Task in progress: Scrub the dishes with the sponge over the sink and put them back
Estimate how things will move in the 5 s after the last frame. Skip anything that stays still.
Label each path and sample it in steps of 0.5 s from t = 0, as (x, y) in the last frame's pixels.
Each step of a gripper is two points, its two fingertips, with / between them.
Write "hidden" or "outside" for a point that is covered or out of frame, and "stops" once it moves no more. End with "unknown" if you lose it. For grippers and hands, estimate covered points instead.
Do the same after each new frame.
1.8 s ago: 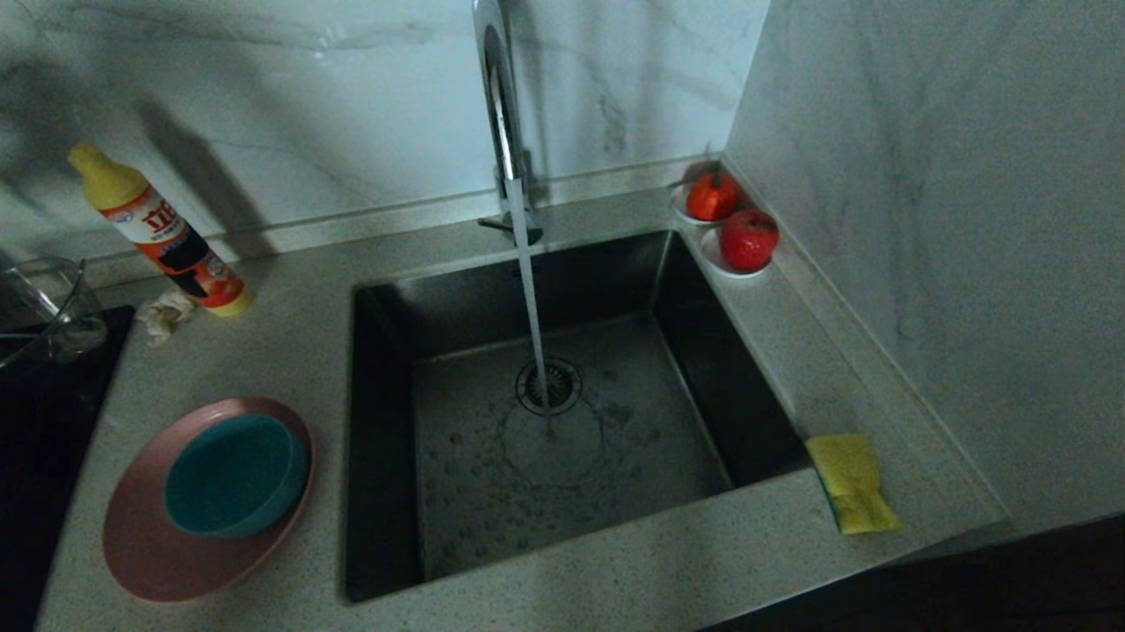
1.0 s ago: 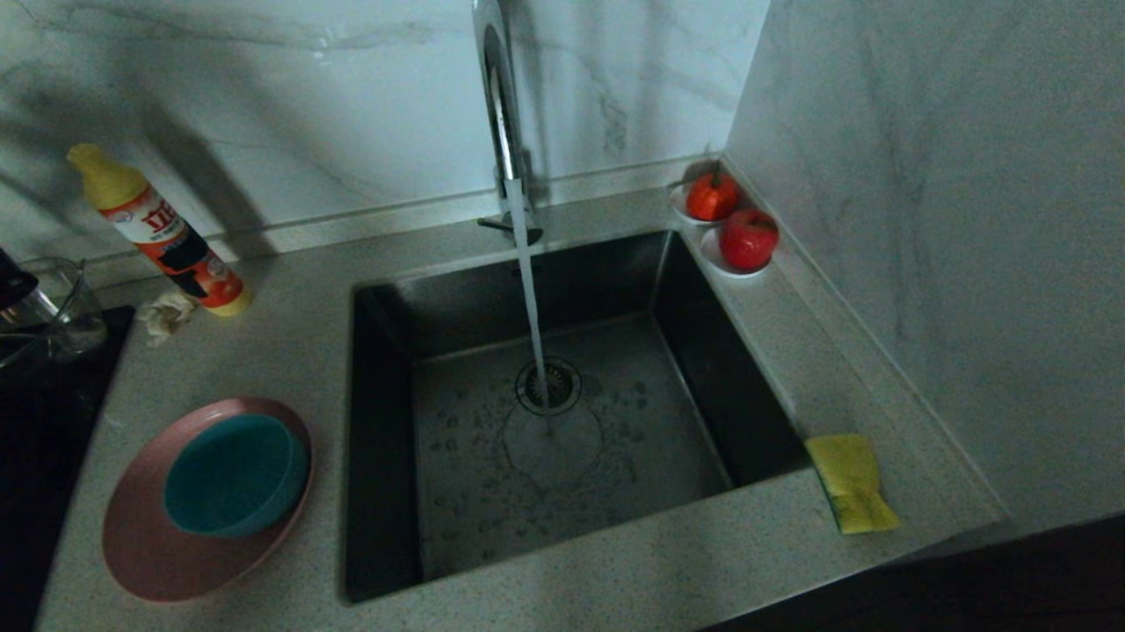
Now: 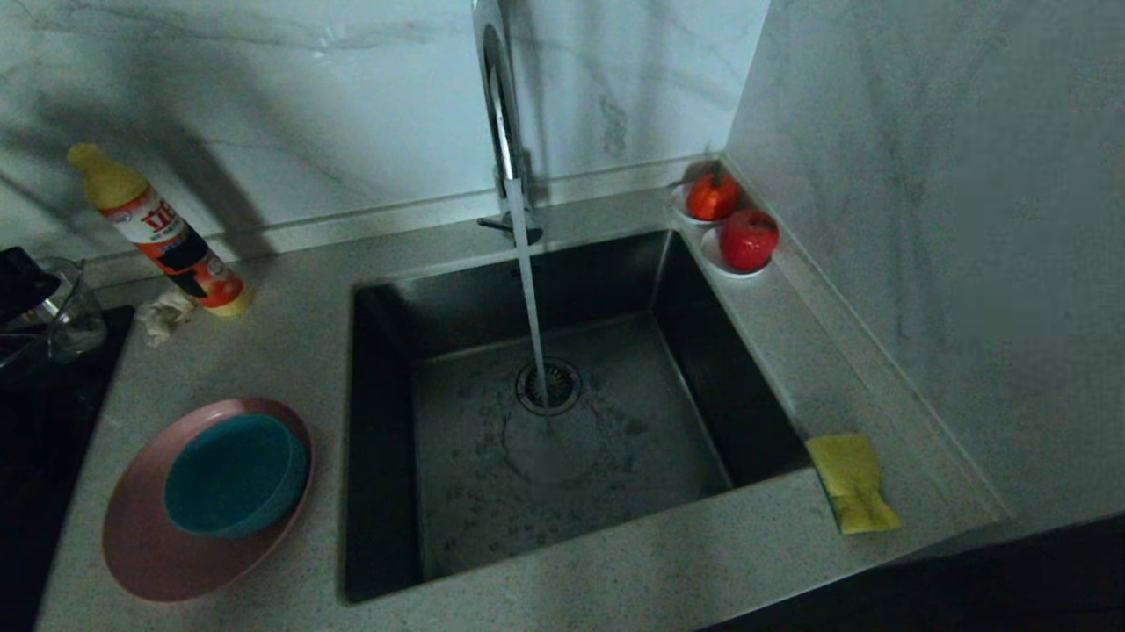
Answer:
robot's left gripper: (2, 281)/(7, 278) outside/(31, 257) outside/(1, 193) outside outside outside outside outside outside stops

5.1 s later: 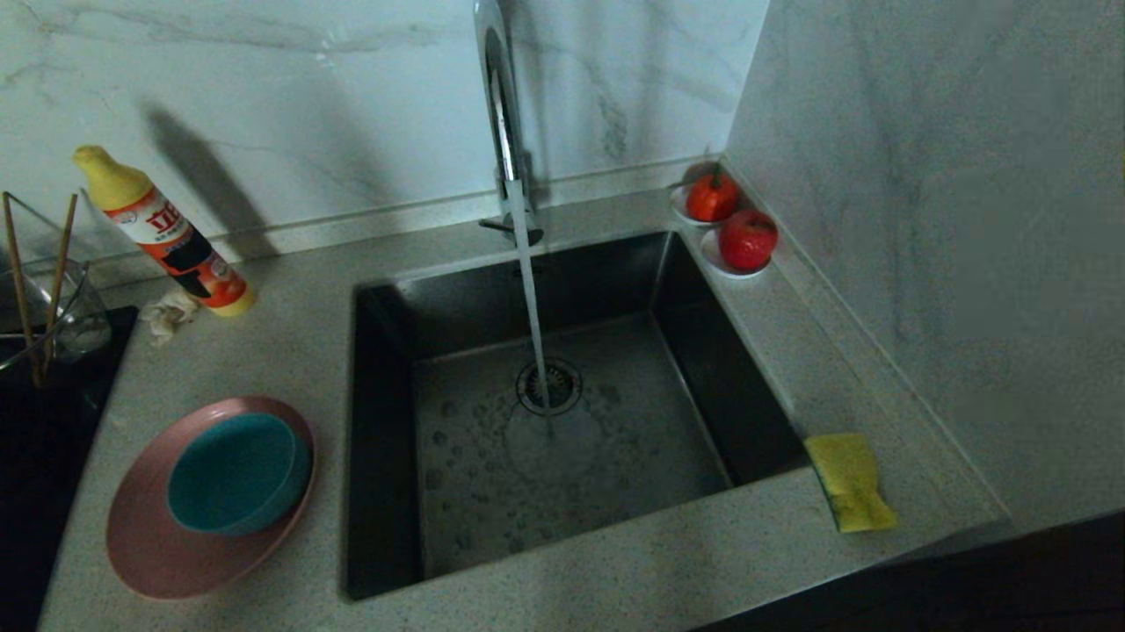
robot's right gripper: outside (810, 438)/(811, 436) outside outside (1029, 422)/(1030, 422) (950, 460)/(952, 460) (896, 496)/(934, 483) (847, 514)/(913, 491) (823, 528)/(895, 501) (816, 523)/(890, 496) (826, 521)/(900, 487)

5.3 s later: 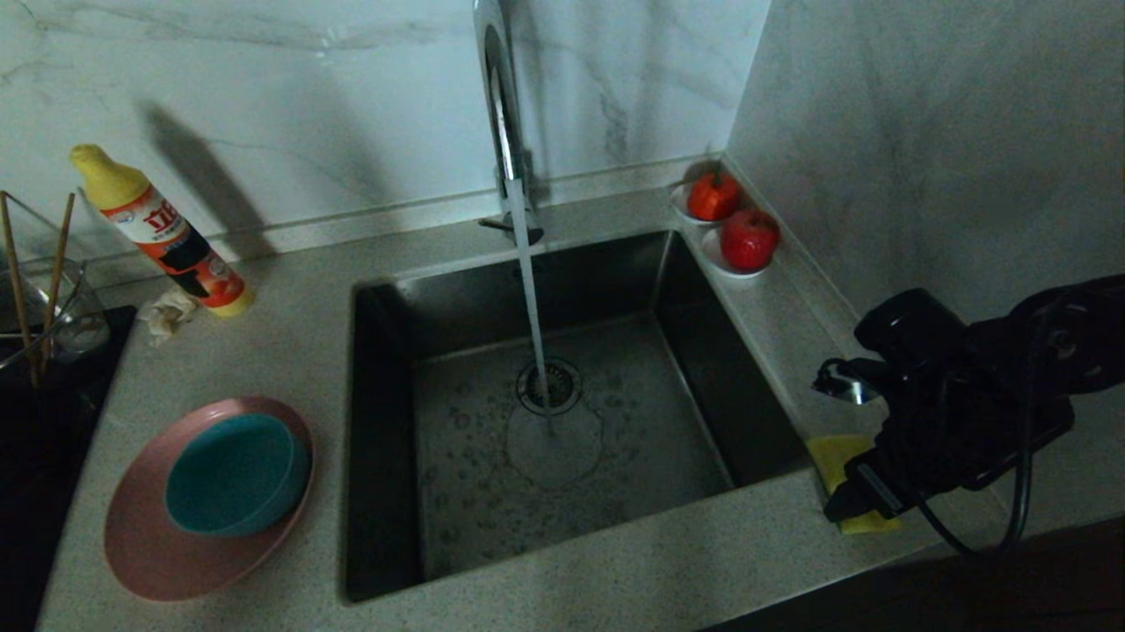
yellow sponge: (853, 483) (856, 483) (853, 483) (849, 478) (877, 451) (871, 400) (810, 404) (785, 442) (767, 463) (754, 476) (747, 482)
robot's right gripper: (828, 519)/(903, 481) (820, 523)/(894, 483) (835, 516)/(878, 493) (856, 502)/(858, 501) (884, 479)/(885, 478) (872, 430)/(874, 429) (811, 441)/(813, 440) (785, 489)/(787, 487) (764, 512)/(766, 511) (752, 518)/(754, 517) (746, 524)/(748, 523)

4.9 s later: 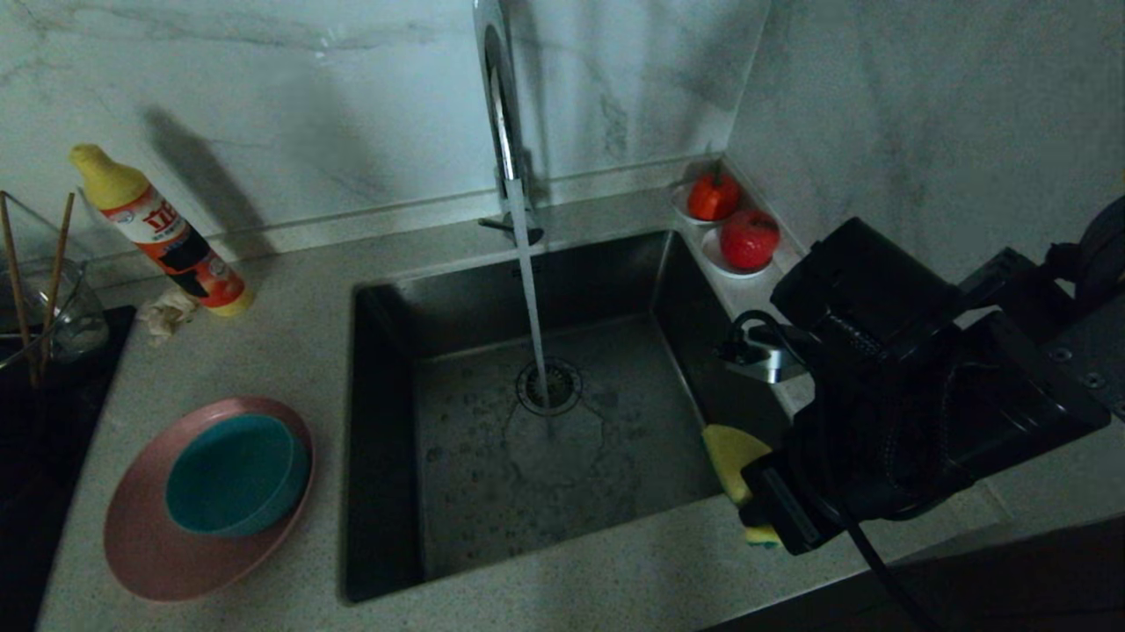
yellow sponge: (747, 483) (749, 474) (745, 467) (743, 465) (742, 465) (745, 464) (746, 462) (743, 465) (746, 464) stops
robot's left gripper: outside outside outside (48, 413)/(50, 413) (92, 476)/(108, 472) (64, 533)/(157, 507) (61, 566)/(182, 524) (76, 571)/(199, 523) (78, 565)/(201, 508) (94, 567)/(213, 506) (106, 568)/(221, 507)
robot's right gripper: (746, 525)/(748, 524) (748, 515)/(750, 514) (744, 507)/(746, 506) (739, 505)/(741, 504) (739, 506)/(741, 505) (744, 506)/(746, 505) stops

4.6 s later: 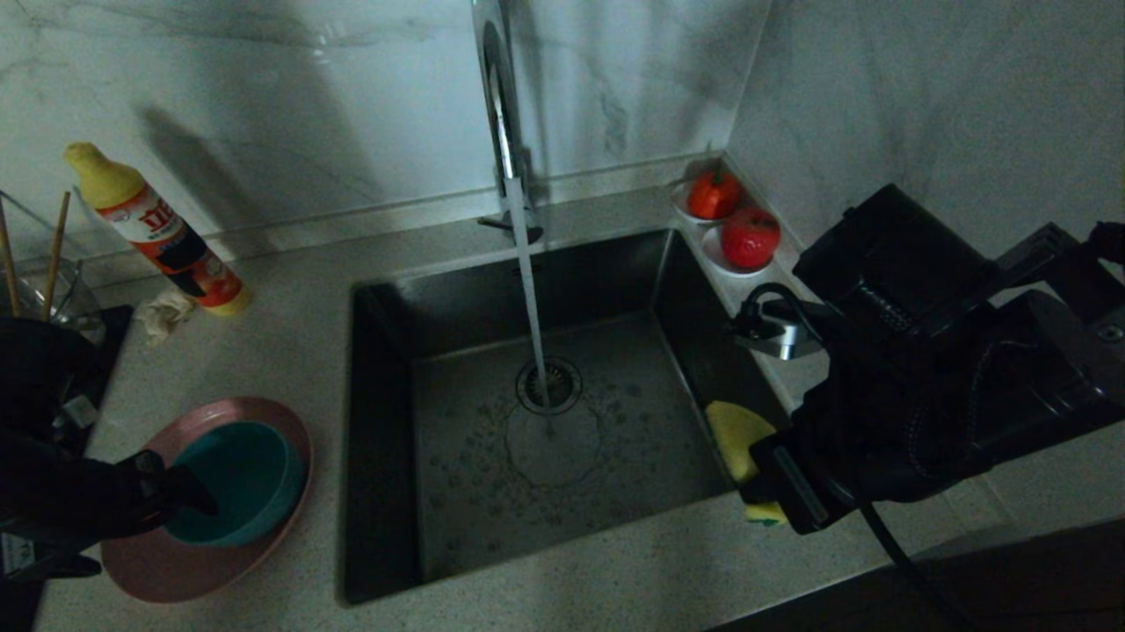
yellow sponge: (751, 460) (752, 458) (752, 458) (752, 458) (753, 458) (755, 458) (757, 458) (761, 455) (767, 451) (775, 442) (778, 432)
teal bowl: (232, 483) (239, 477) (243, 475) (244, 474) (244, 474) (242, 471) (234, 462) (210, 435) (161, 369) (205, 309) (343, 311)
robot's left gripper: (97, 567)/(215, 505) (110, 565)/(224, 503) (111, 542)/(224, 483) (112, 534)/(225, 484) (141, 508)/(245, 464) (164, 500)/(227, 474) (195, 483)/(197, 482) (174, 465)/(177, 464) (111, 396)/(114, 395) (147, 300)/(150, 299) (323, 330)/(325, 329)
robot's right gripper: (747, 502)/(749, 501) (748, 501)/(750, 500) (749, 501)/(751, 500) (750, 501)/(752, 500) (750, 500)/(752, 499) (751, 499)/(753, 498) (755, 500)/(757, 499) (758, 498)/(760, 498) (766, 494)/(768, 493) (771, 486)/(773, 485) (777, 474)/(778, 473)

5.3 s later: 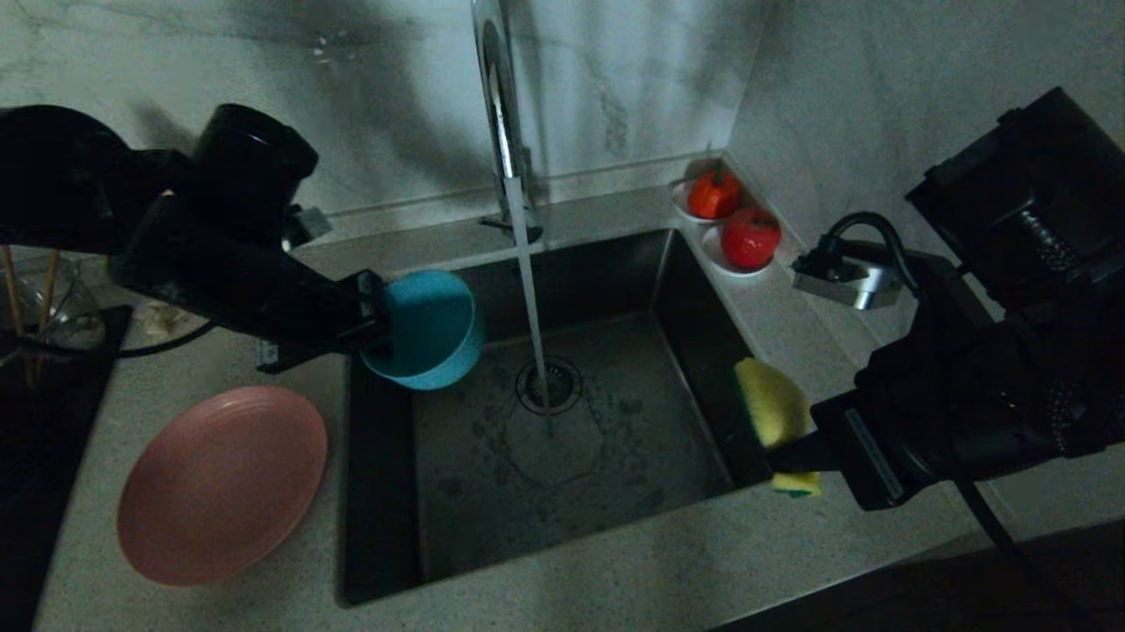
yellow sponge: (777, 427) (782, 431) (787, 435) (793, 434) stops
teal bowl: (422, 330) (461, 327) (497, 325) (507, 327) (517, 338) (493, 331) (469, 323) (449, 277) (431, 218) (413, 158) (390, 118)
robot's left gripper: (385, 350)/(387, 349) (435, 354)/(437, 353) (463, 347)/(465, 346) (475, 350)/(477, 349) (486, 358)/(488, 358) (476, 366)/(478, 365) (437, 352)/(439, 351) (384, 277)/(386, 276) (372, 208)/(375, 207) (371, 165)/(373, 165) (343, 118)/(345, 118)
robot's right gripper: (775, 470)/(777, 469) (785, 472)/(787, 471) (786, 478)/(788, 477) (792, 478)/(794, 477) (791, 477)/(793, 476) (791, 477)/(793, 476) (798, 485)/(799, 484) (803, 493)/(805, 492) (804, 492)/(805, 491) (801, 490)/(803, 489) (794, 485)/(795, 484)

